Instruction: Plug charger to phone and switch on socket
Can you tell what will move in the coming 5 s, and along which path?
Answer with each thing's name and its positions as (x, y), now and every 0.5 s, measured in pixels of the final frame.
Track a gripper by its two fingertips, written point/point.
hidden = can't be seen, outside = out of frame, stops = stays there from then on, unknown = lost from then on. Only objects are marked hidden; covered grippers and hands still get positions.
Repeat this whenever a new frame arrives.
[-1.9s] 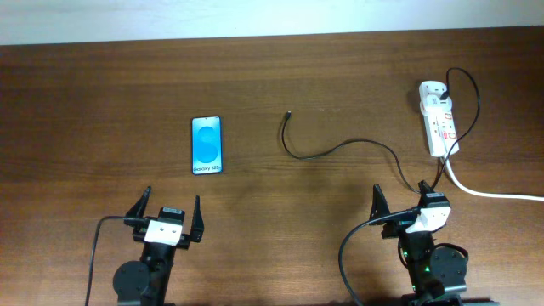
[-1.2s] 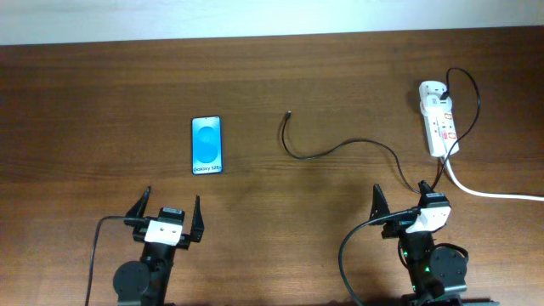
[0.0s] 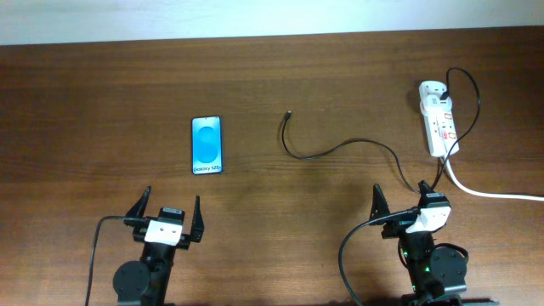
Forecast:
robot's left gripper: (150, 189)/(196, 197) (150, 189)/(195, 197) (150, 189)/(195, 197) (150, 190)/(196, 197) (146, 187)/(193, 193) (131, 127)/(182, 136) (166, 85)/(207, 92) (181, 82)/(220, 85) (185, 123)/(223, 117) (190, 142)/(226, 137) (189, 146)/(225, 144)

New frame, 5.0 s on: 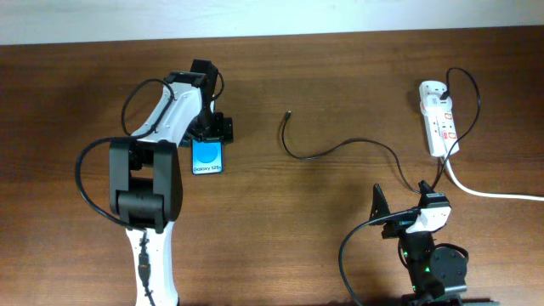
blue-screen smartphone: (207, 145) (207, 145) (207, 145) (209, 144) (213, 139) (217, 134) (227, 130) (247, 128) (269, 121) (280, 110) (276, 117)
robot's left gripper: (189, 146)/(225, 144) (191, 145)/(227, 142) (192, 144)/(227, 141) (196, 143)/(224, 140) (195, 144)/(223, 142) (200, 125)/(229, 120) (214, 130)/(240, 118) (231, 131)/(254, 113) (262, 129)/(276, 101) (274, 124)/(282, 92) (266, 132)/(277, 102)

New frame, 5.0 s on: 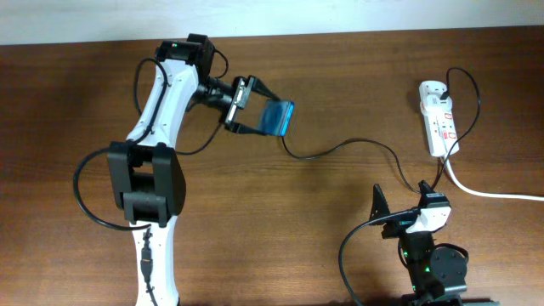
blue-screen smartphone: (276, 117) (242, 133) (223, 136) (214, 135) (206, 135) (201, 135) (201, 136) (202, 137) (202, 137) (203, 136) (215, 126)
robot's left gripper: (266, 132)/(277, 102) (230, 143)/(245, 119) (205, 144)/(222, 122) (184, 146)/(200, 123) (184, 143)/(200, 120) (183, 144)/(200, 121) (183, 146)/(200, 123) (184, 146)/(201, 123) (184, 146)/(201, 124) (184, 146)/(202, 124) (204, 131)/(224, 109)
robot's right gripper: (378, 185)/(421, 182) (378, 185)/(421, 182) (370, 187)/(411, 180) (360, 146)/(401, 139) (323, 101)/(354, 100) (295, 115)/(317, 122) (278, 120)/(294, 123) (278, 125)/(292, 128) (279, 121)/(286, 123) (289, 129)/(289, 129) (305, 126)/(305, 126)

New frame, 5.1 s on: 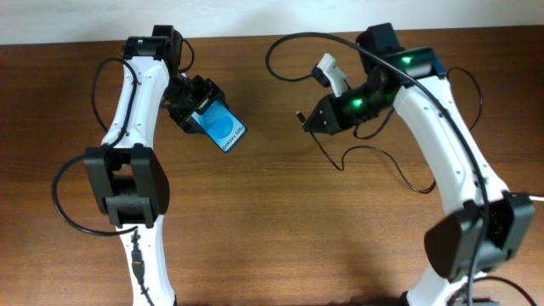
blue-screen smartphone: (218, 124) (231, 127) (239, 129) (247, 131) (251, 132) stops
black charger cable: (389, 150) (389, 159) (384, 163) (381, 163) stops
robot's left gripper: (207, 131)/(226, 108) (220, 131)/(241, 110) (227, 132)/(248, 111) (237, 134)/(259, 114) stops
robot's right gripper: (307, 128)/(308, 128) (315, 155)/(315, 155) (287, 170)/(287, 170) (277, 166)/(277, 166) (277, 168)/(278, 168) (275, 168)/(275, 168) (276, 168)/(276, 168) (276, 168)/(277, 168) (277, 168)/(277, 167) stops

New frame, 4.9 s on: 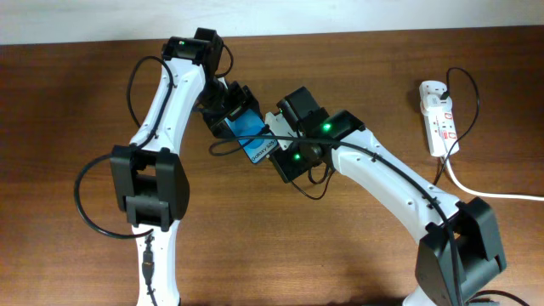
blue-screen smartphone: (251, 134) (250, 134) (244, 132) (239, 133) (240, 132) (241, 132) (244, 130) (250, 126) (258, 122) (266, 117) (267, 116)
black charger cable: (379, 162) (379, 162) (380, 162) (390, 152) (393, 149) (393, 147) (388, 147) (383, 146) stops
robot's left gripper: (238, 138)/(261, 118) (237, 138)/(260, 118) (229, 134)/(252, 114) (225, 135)/(248, 115) (226, 137)/(247, 115) (226, 137)/(247, 115) (232, 137)/(252, 114) (243, 135)/(258, 108) (252, 133)/(263, 104) (259, 131)/(268, 101) (261, 130)/(269, 101)
robot's right gripper: (280, 166)/(280, 166) (279, 166)/(280, 166) (282, 167)/(282, 167) (315, 142)/(320, 141) (295, 123)/(329, 126) (324, 128)/(363, 122) (307, 134)/(344, 128) (287, 106)/(321, 110) (274, 111)/(297, 115) (277, 107)/(293, 110) (272, 113)/(284, 116)

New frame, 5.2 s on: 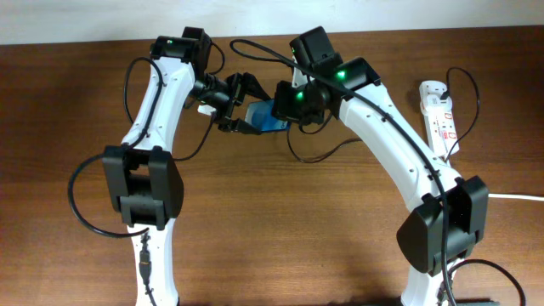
blue-screen smartphone: (268, 116) (280, 114) (303, 114) (323, 60) (302, 31) (293, 37) (289, 41) (281, 46) (283, 42) (275, 41) (275, 41)
robot's left gripper: (261, 130)/(269, 101) (262, 130)/(269, 100) (261, 127)/(275, 87) (276, 97)/(286, 63) (278, 76)/(283, 42) (273, 59)/(275, 22) (267, 56)/(270, 18) (270, 53)/(274, 20) (273, 44)/(275, 30) (279, 42)/(281, 33) (280, 39)/(280, 35)
robot's right gripper: (273, 113)/(281, 114) (275, 112)/(276, 112) (309, 108)/(309, 108) (333, 56)/(333, 57) (313, 35)/(313, 36) (305, 38)/(305, 39) (299, 37)/(299, 37) (291, 52)/(291, 53) (291, 48)/(291, 49) (281, 47)/(281, 47) (281, 47)/(281, 47)

